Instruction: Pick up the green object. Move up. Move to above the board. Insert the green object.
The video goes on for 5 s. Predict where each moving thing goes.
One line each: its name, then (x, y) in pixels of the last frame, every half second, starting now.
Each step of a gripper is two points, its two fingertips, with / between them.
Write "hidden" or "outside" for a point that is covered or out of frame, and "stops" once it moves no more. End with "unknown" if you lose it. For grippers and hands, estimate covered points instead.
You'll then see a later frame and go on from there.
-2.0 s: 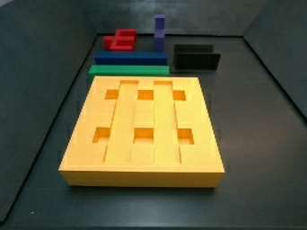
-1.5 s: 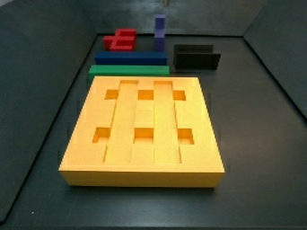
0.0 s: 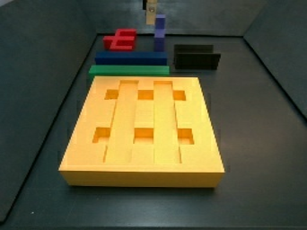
white robot gripper: (151, 24)/(146, 9) (143, 38)/(142, 22) (136, 52)/(139, 35) (130, 64)/(136, 47) (129, 71)/(134, 54) (127, 78)/(131, 61) (127, 80)/(131, 65) (128, 79)/(131, 67) stops

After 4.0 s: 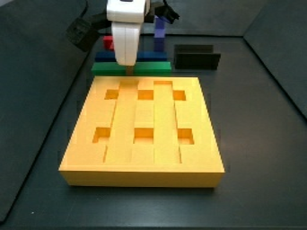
green rectangular bar: (132, 71) (132, 72) (131, 71) (129, 61) hidden hidden hidden hidden hidden hidden hidden
white robot gripper: (130, 77)/(131, 69) (130, 78)/(131, 70) (129, 77)/(131, 69) (127, 65)/(129, 57) outside outside outside outside outside outside outside

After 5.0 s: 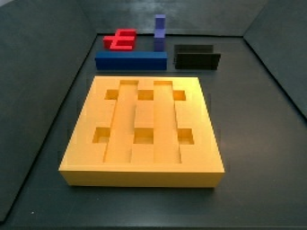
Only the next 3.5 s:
green rectangular bar: hidden hidden (100, 34) (103, 54) (106, 75) (111, 89) (116, 99) (121, 108)
white robot gripper: outside outside (119, 28)/(87, 26) (120, 50)/(91, 48) (121, 72)/(95, 70) (125, 87)/(99, 84) (130, 96)/(104, 95) (135, 106)/(109, 105)

